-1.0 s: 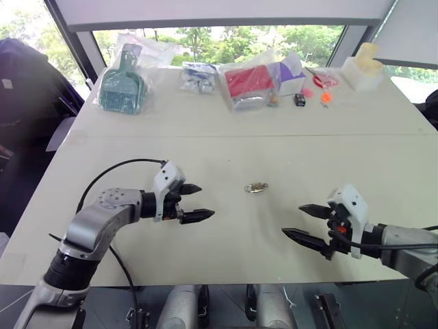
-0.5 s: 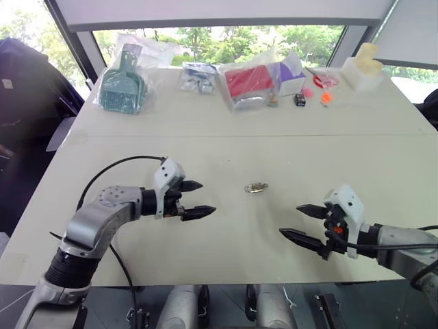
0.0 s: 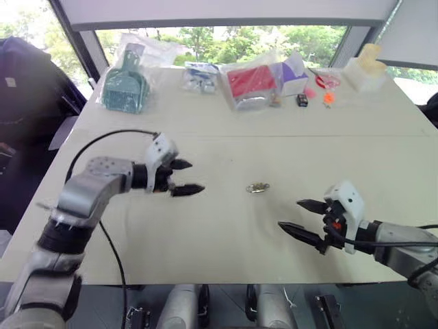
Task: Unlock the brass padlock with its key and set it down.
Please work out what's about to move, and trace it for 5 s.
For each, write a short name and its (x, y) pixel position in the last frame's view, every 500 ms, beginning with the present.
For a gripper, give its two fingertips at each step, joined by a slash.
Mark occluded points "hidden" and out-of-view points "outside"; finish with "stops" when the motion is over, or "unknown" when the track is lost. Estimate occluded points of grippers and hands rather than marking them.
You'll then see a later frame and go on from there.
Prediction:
brass padlock: (256, 188) (259, 188) (259, 188) (259, 188) (256, 153) (257, 144) (263, 143) (266, 140) (266, 130) (265, 121) (266, 117)
small silver key: (267, 186) (270, 186) (270, 186) (270, 188) (268, 152) (270, 142) (278, 141) (283, 137) (281, 127) (279, 118) (280, 112)
left gripper: (192, 165)/(205, 188) (251, 160)/(259, 184) (264, 175)/(267, 201) (265, 182)/(266, 193) (263, 149)/(263, 159) (265, 137)/(265, 151) (272, 135)/(273, 149) (276, 131)/(277, 147) (275, 120)/(276, 136) (274, 112)/(274, 127) (275, 106)/(273, 121)
right gripper: (296, 202)/(278, 223) (296, 193)/(274, 211) (309, 199)/(285, 215) (307, 195)/(281, 210) (316, 164)/(293, 170) (302, 144)/(286, 146) (282, 137)/(275, 139) (279, 133)/(277, 135) (279, 125)/(277, 127) (278, 115)/(276, 117) (280, 110)/(277, 112)

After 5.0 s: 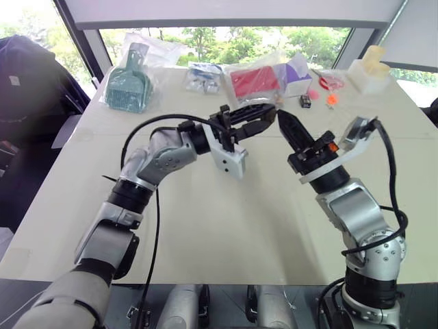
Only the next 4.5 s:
brass padlock: (266, 117) (266, 126) (266, 135) (266, 138) (263, 142) (268, 138) (265, 137) (262, 137) (266, 146) (260, 171)
small silver key: (280, 112) (281, 123) (281, 134) (283, 138) (279, 141) (283, 138) (280, 138) (277, 140) (280, 148) (272, 171)
left gripper: (275, 106)/(273, 121) (276, 117)/(273, 132) (276, 127)/(272, 143) (277, 125)/(272, 148) (266, 112)/(265, 154) (250, 106)/(260, 142) (253, 100)/(261, 137) (253, 99)/(259, 136) (234, 124)/(245, 154) (231, 160)/(240, 188)
right gripper: (280, 110)/(277, 112) (279, 122)/(274, 124) (278, 134)/(270, 136) (268, 135)/(265, 138) (267, 142)/(264, 144) (270, 138)/(267, 141) (266, 138)/(264, 141) (264, 140)/(261, 143) (267, 149)/(264, 151) (264, 173)/(261, 175)

